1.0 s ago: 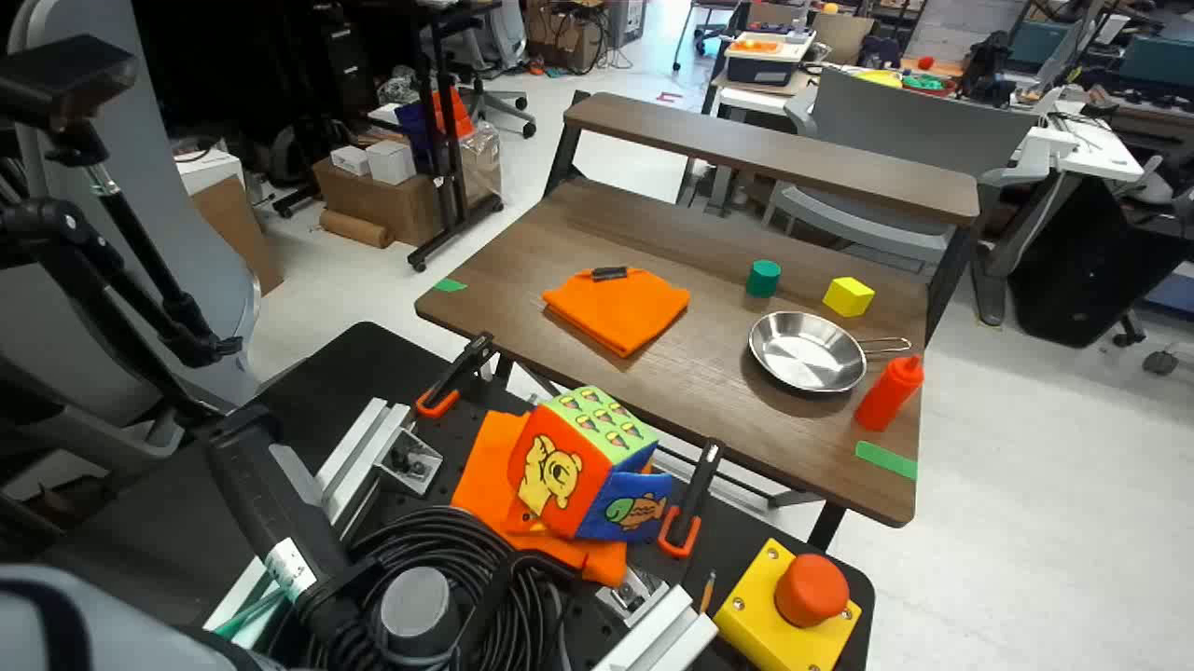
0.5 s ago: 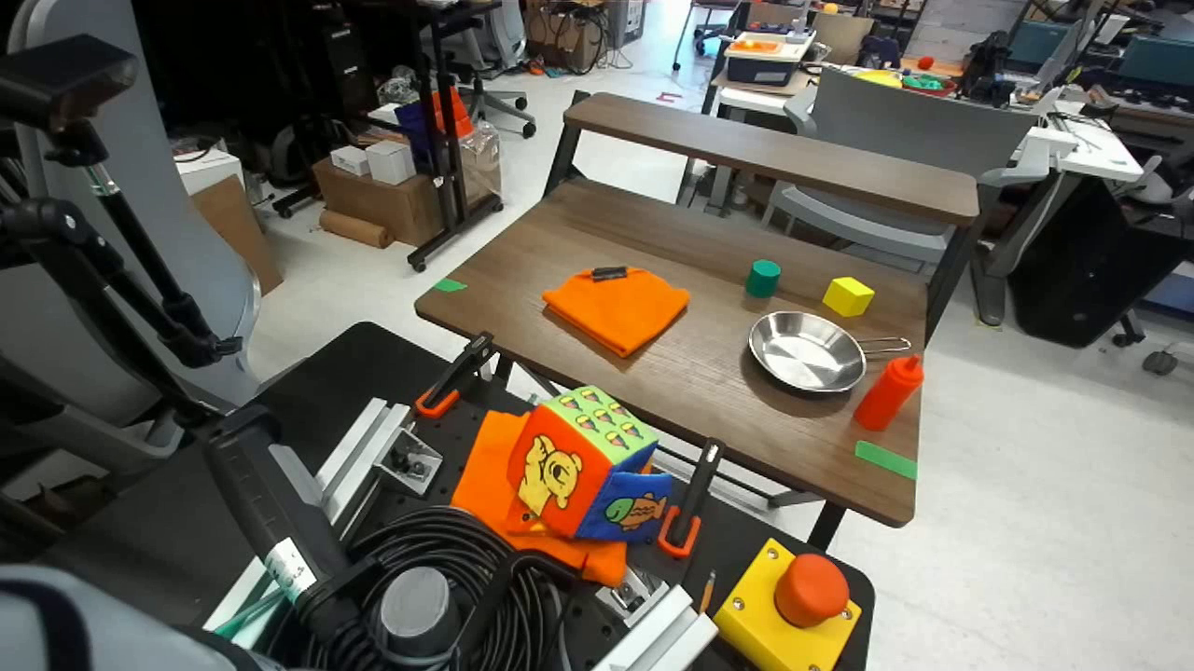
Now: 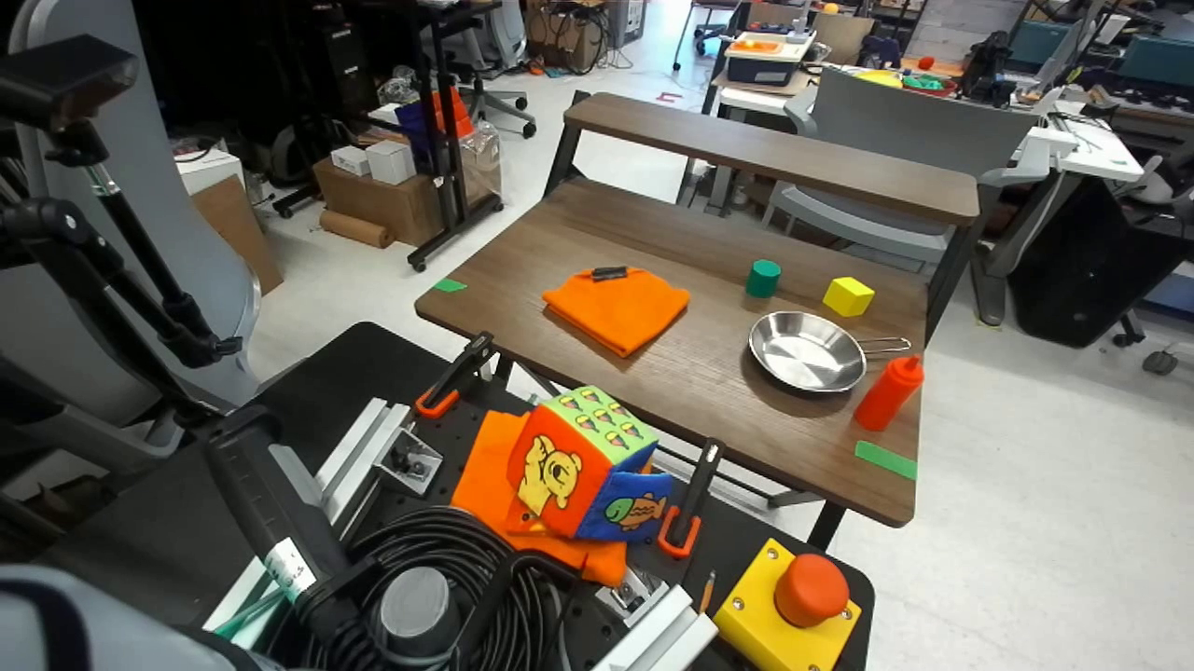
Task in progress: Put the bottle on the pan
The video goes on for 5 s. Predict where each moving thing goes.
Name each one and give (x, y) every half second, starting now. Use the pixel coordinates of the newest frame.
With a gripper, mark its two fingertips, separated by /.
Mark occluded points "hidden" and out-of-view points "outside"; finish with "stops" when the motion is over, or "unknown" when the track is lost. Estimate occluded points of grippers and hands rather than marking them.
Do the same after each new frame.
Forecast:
red squeeze bottle: (890, 391) (890, 391) (890, 391) (890, 391) (890, 391) (890, 391) (890, 391) (899, 392) (909, 393) (868, 300) (829, 279)
gripper: outside outside (997, 178)/(855, 145) (976, 287)/(864, 246) (973, 341)/(873, 304) (974, 377)/(879, 344) (928, 391)/(844, 363) (906, 398)/(868, 386) (922, 401)/(887, 389) (896, 292)/(863, 283) (836, 281)/(806, 273)

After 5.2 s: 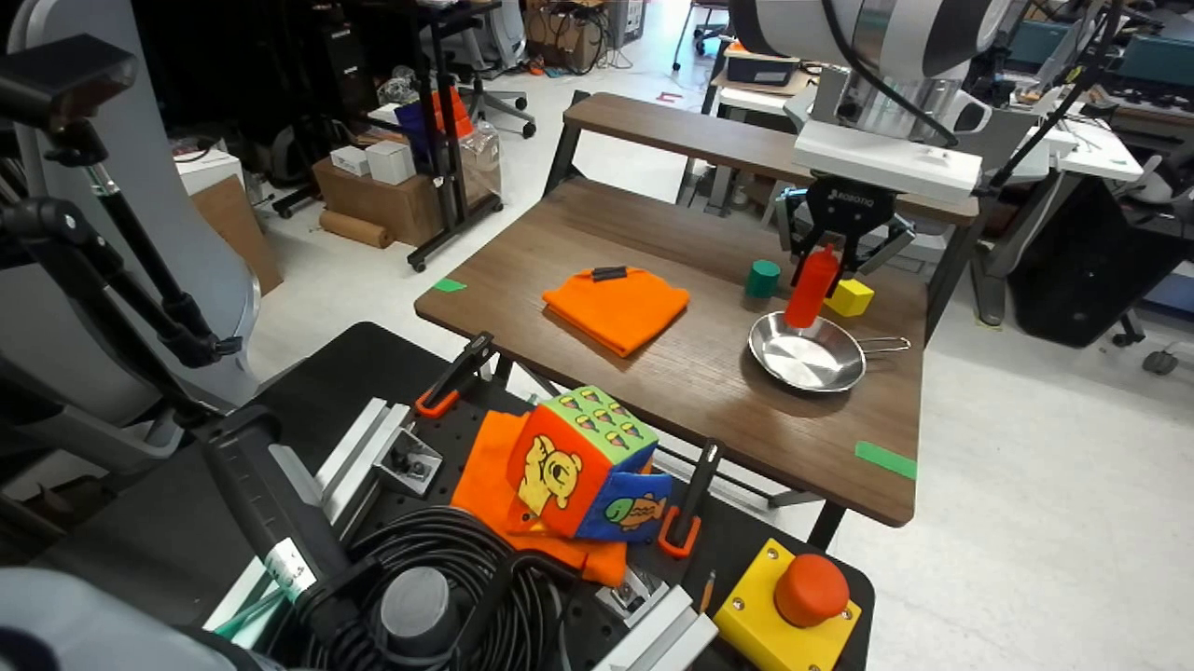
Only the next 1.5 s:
red squeeze bottle: (813, 285) (814, 305) (815, 326) (815, 339)
gripper: (827, 295)/(797, 286) (821, 321)/(793, 311) (830, 342)/(802, 333) (849, 336)/(790, 319)

